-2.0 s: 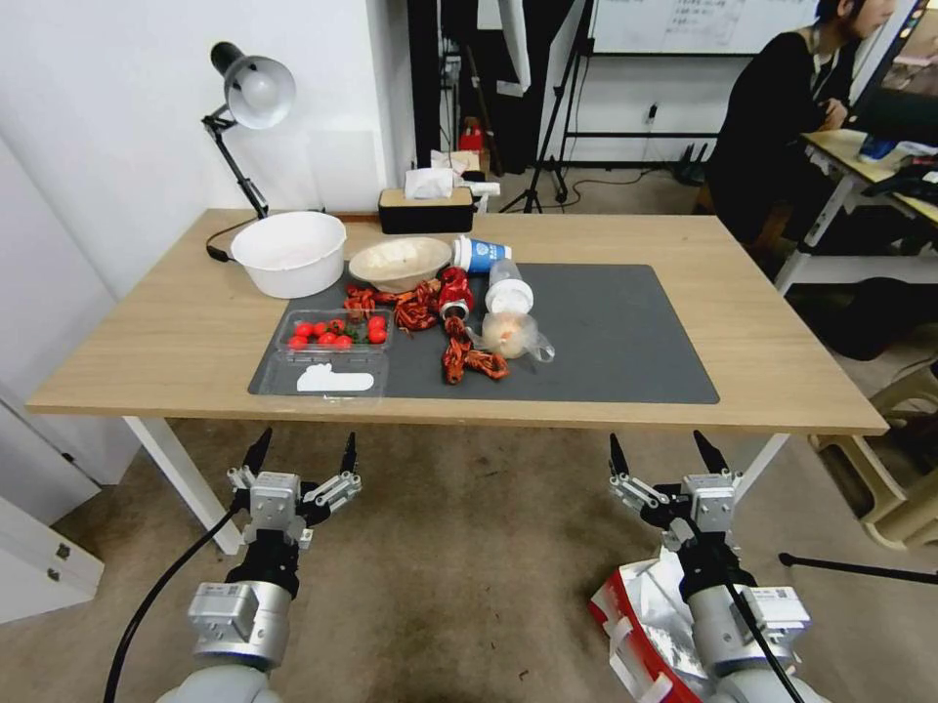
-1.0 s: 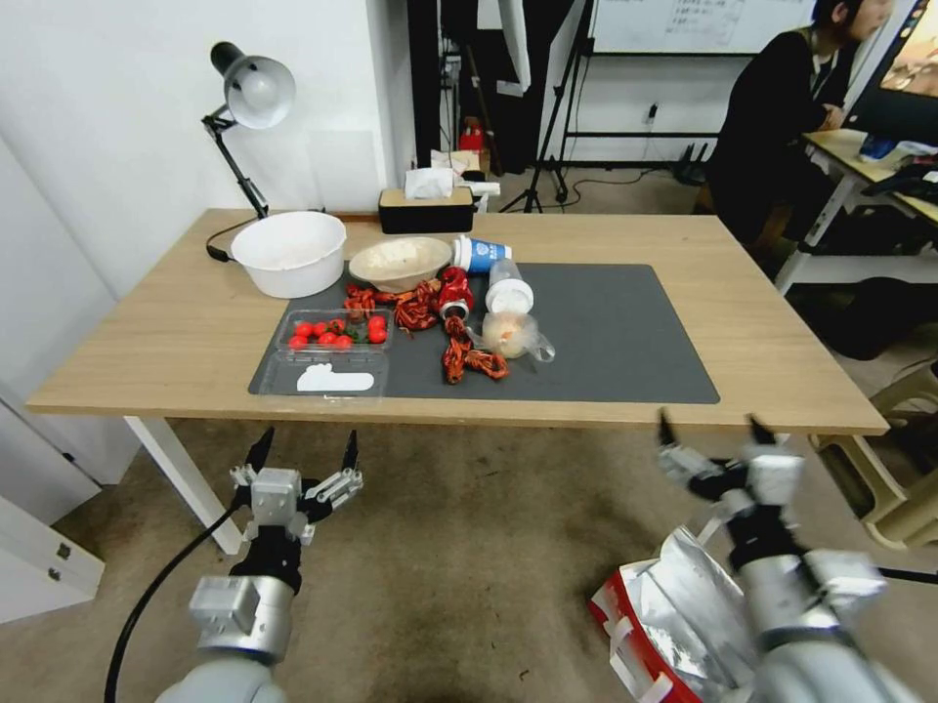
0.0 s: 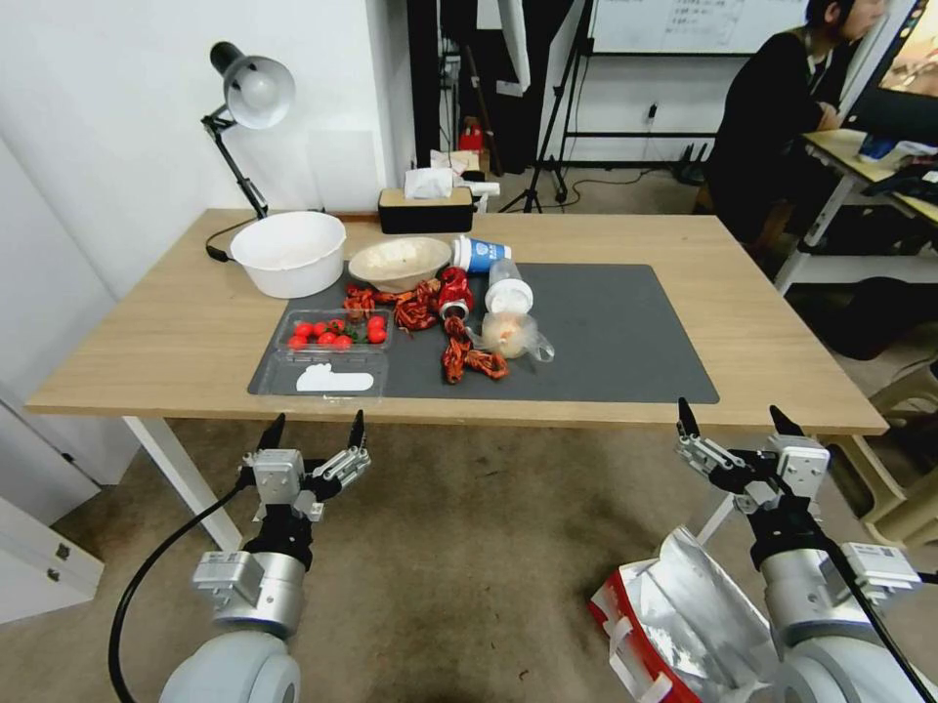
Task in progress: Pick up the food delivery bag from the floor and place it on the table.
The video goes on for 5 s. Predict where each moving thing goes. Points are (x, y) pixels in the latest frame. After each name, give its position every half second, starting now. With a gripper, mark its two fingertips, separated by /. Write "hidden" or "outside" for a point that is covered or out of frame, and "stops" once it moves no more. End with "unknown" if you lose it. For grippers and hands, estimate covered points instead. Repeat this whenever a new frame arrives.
red and white delivery bag: (686, 630) (690, 627) (695, 624) (699, 621) (703, 619) (708, 617) (712, 615) (716, 613) (721, 610) (726, 608) (731, 606)
robot's right gripper: (771, 408)/(683, 400) (766, 409)/(679, 402) (755, 410)/(669, 404) (745, 410)/(661, 405) (748, 410)/(663, 405) stops

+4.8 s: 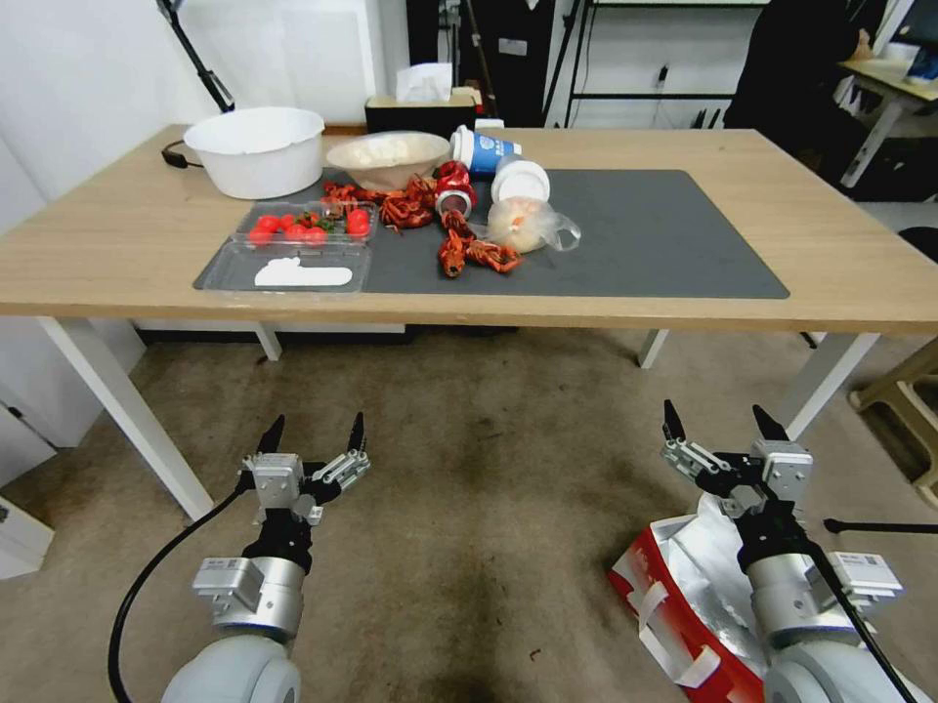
red and white delivery bag: (728, 606) (734, 604) (740, 602) (746, 599) (753, 596) (761, 594) (768, 591) (777, 585) stops
robot's right gripper: (754, 408)/(668, 403) (754, 408)/(668, 403) (754, 408)/(668, 403) (753, 408)/(667, 404) (752, 408)/(666, 404) (753, 408)/(667, 404) (752, 408)/(666, 405) (751, 408)/(666, 405) (749, 410)/(664, 407) (760, 414)/(676, 421) (851, 423)/(778, 448)

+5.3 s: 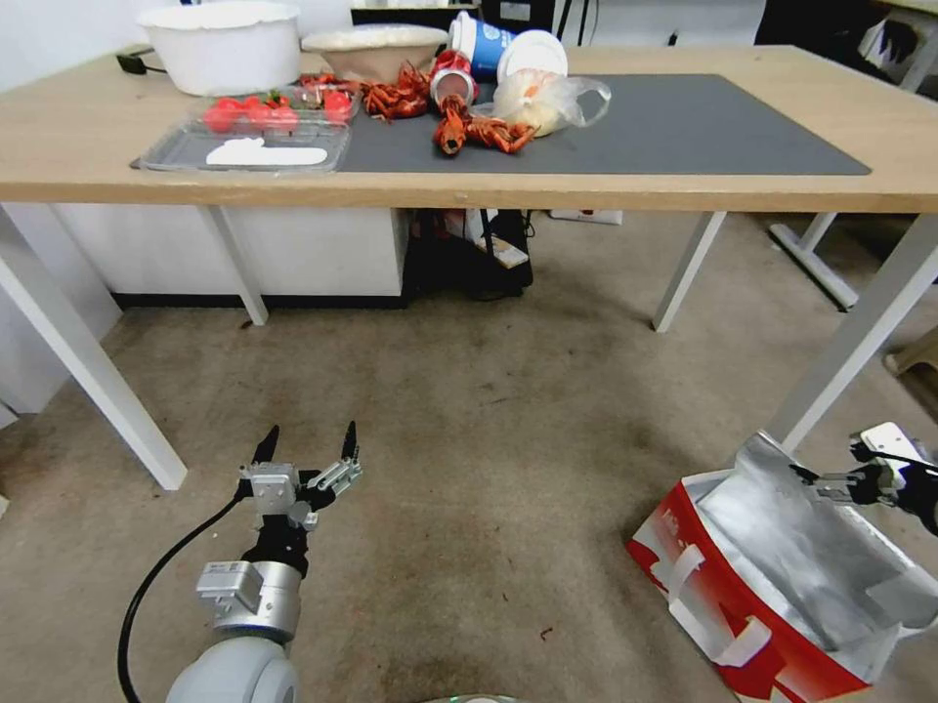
red and white delivery bag: (781, 583) (781, 583) (781, 583) (781, 582) (783, 580) (722, 555) (662, 530) (625, 527) (608, 537) (610, 543) (611, 549)
robot's right gripper: (862, 440)/(792, 467) (867, 440)/(799, 462) (820, 444)/(760, 465) (797, 471)/(761, 484) (786, 480)/(784, 481) (752, 451)/(752, 451) (655, 395)/(655, 396) (613, 376)/(613, 376) (607, 378)/(607, 378) (599, 385)/(599, 385) (599, 390)/(599, 390)

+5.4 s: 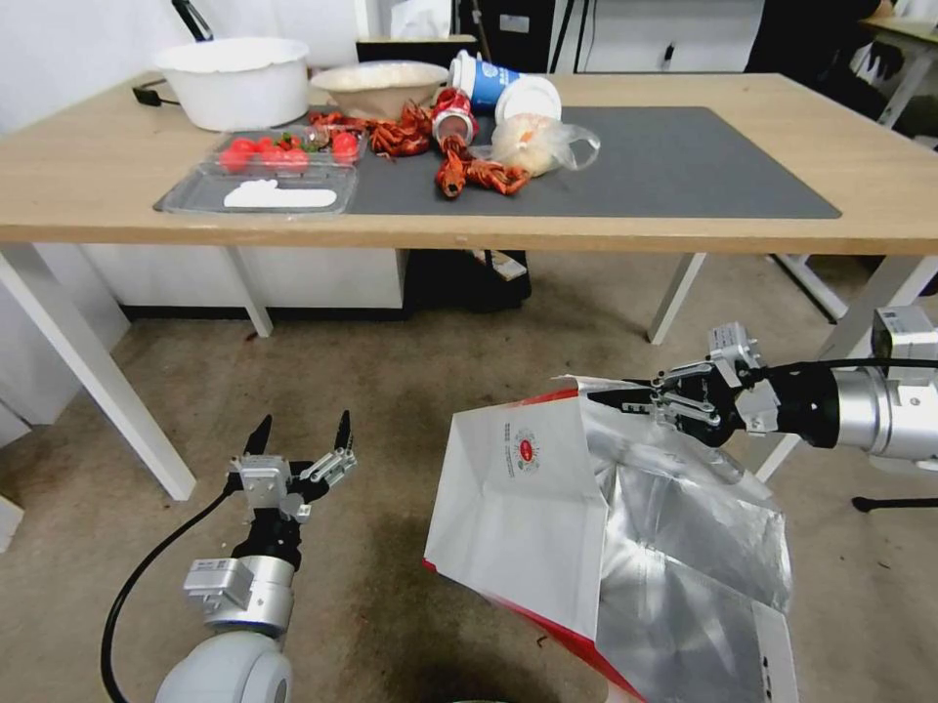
red and white delivery bag: (613, 554) (610, 556) (611, 559) (612, 561) (613, 562) (614, 564) (621, 571) stops
robot's right gripper: (597, 394)/(597, 394) (594, 396)/(594, 396) (593, 398)/(593, 398) (593, 399)/(593, 399) (593, 402)/(593, 402) (593, 402)/(593, 403) (596, 408)/(596, 409) stops

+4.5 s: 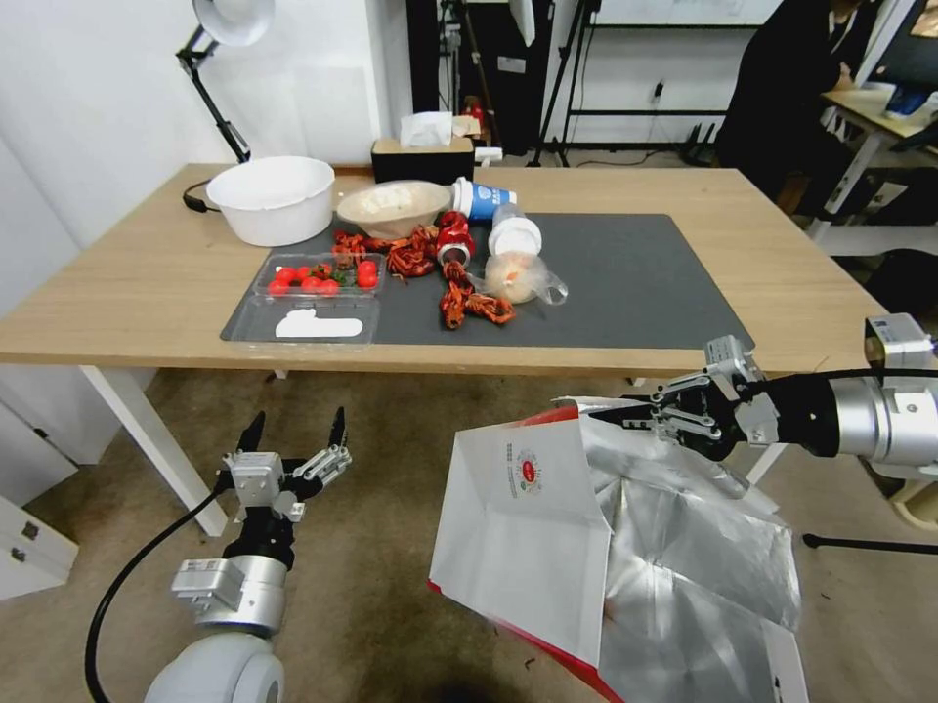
red and white delivery bag: (620, 573) (621, 574) (621, 574) (622, 574) (623, 574) (622, 574) (621, 574) (618, 567) (613, 502) (636, 323) (677, 256)
robot's right gripper: (596, 412)/(596, 413) (596, 414)/(596, 414) (597, 414)/(597, 414) (597, 413)/(597, 413) (598, 412)/(598, 412) (597, 413)/(597, 413) (597, 414)/(597, 415) (596, 413)/(596, 414) (603, 353)/(603, 354) (662, 181)/(662, 181) (801, 78)/(800, 78)

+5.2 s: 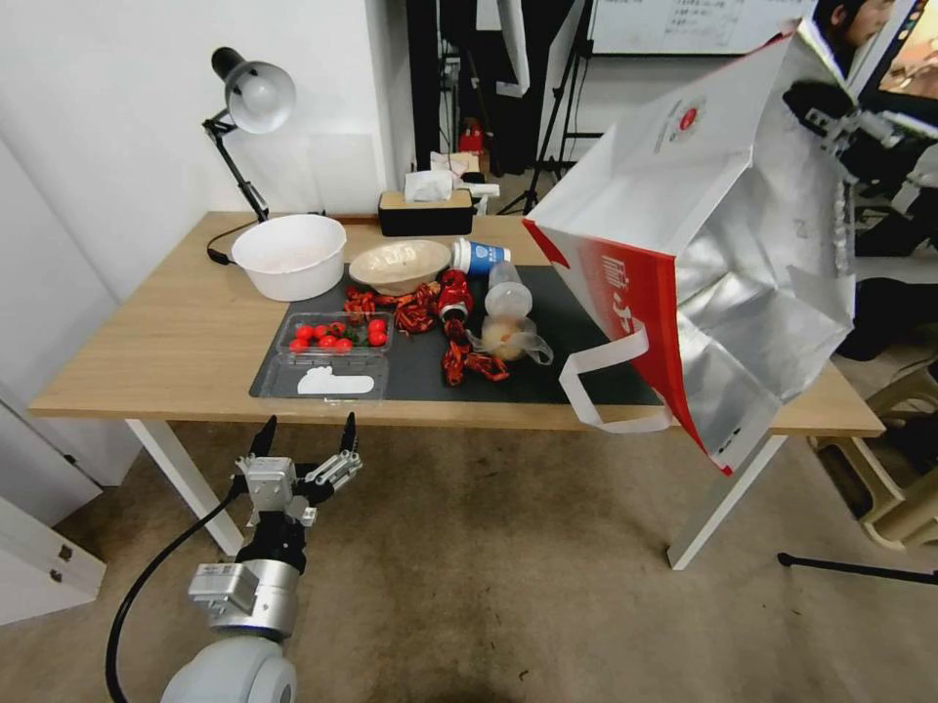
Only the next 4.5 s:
red and white delivery bag: (698, 259) (708, 273) (725, 285) (732, 283) (725, 281) (724, 267) (717, 253) (705, 242) (689, 242) (684, 242)
robot's left gripper: (277, 419)/(352, 416) (280, 420)/(354, 417) (283, 422)/(356, 419) (285, 422)/(359, 420) (286, 425)/(359, 421) stops
robot's right gripper: (800, 105)/(799, 105) (821, 153)/(821, 153) (833, 197)/(832, 197) (838, 215)/(838, 215) (824, 218)/(824, 218) (834, 207)/(834, 207) (839, 213)/(825, 206) (872, 218)/(822, 196) (888, 154)/(815, 145) (765, 237)/(696, 260)

